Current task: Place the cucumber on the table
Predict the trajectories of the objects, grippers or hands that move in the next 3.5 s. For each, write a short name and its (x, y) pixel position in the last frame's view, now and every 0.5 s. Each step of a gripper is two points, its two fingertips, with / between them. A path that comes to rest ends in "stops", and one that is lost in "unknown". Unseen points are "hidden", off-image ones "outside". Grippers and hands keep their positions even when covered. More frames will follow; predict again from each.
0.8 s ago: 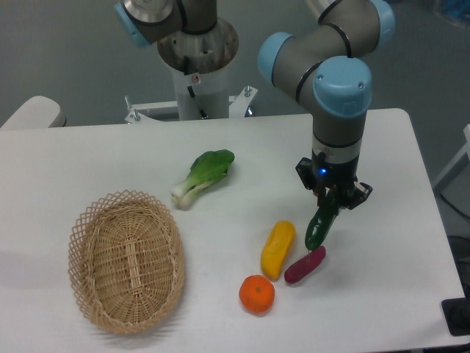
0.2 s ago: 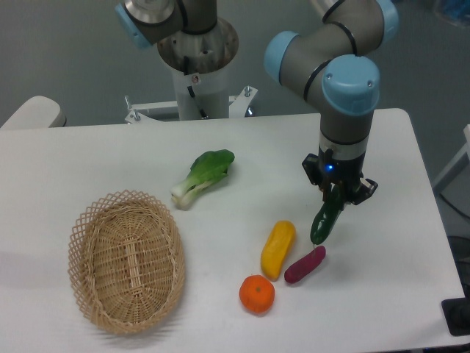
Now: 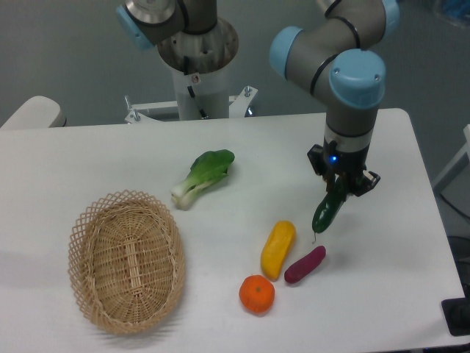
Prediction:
dark green cucumber: (331, 205) (336, 182) (333, 188) (329, 194) stops
gripper: (342, 195)/(335, 191) (349, 176)/(343, 171) (339, 187)/(335, 181) (335, 193)/(330, 187) (349, 203)/(328, 174) (370, 203)/(334, 180) (354, 209)/(315, 189) (363, 187)/(324, 163)

